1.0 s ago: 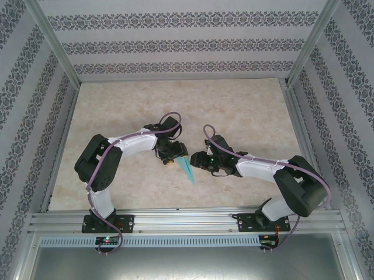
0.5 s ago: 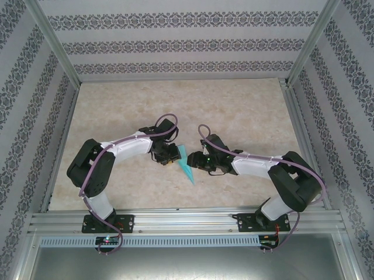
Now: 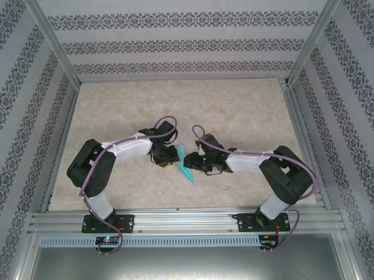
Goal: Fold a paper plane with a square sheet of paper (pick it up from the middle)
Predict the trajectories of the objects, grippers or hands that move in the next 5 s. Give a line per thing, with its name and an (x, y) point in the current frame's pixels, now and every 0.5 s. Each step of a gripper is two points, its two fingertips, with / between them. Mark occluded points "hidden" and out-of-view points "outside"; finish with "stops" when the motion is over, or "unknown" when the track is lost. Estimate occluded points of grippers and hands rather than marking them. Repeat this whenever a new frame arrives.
turquoise paper plane: (183, 162) (183, 162) (183, 162) (183, 162) (182, 162) (187, 157) (195, 150) (192, 149) stops
robot's left gripper: (172, 164)/(177, 162) (172, 164)/(177, 162) (172, 164)/(177, 162) (172, 164)/(177, 162) (172, 164)/(177, 162) (161, 158)/(167, 155) (151, 158)/(158, 155) (154, 158)/(162, 153) stops
robot's right gripper: (185, 164)/(193, 166) (182, 168)/(190, 169) (179, 168)/(187, 168) (181, 170)/(188, 170) (183, 170)/(186, 170) (190, 163)/(190, 163) (198, 154)/(199, 154) (194, 152)/(195, 152) (194, 154)/(196, 154) (192, 155)/(197, 155) (190, 155)/(198, 154)

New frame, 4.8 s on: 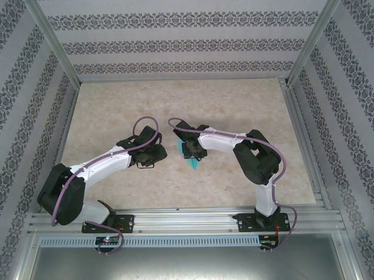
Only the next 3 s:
robot's left gripper: (155, 159)/(163, 155) (155, 159)/(163, 155) (149, 155)/(159, 151) (103, 140)/(124, 132) (100, 138)/(121, 134) (105, 135)/(125, 133) (106, 133)/(126, 132)
robot's right gripper: (190, 155)/(197, 155) (190, 154)/(200, 153) (201, 130)/(216, 130) (255, 136)/(274, 140) (244, 130)/(262, 130) (242, 128)/(261, 129) (246, 125)/(266, 127)

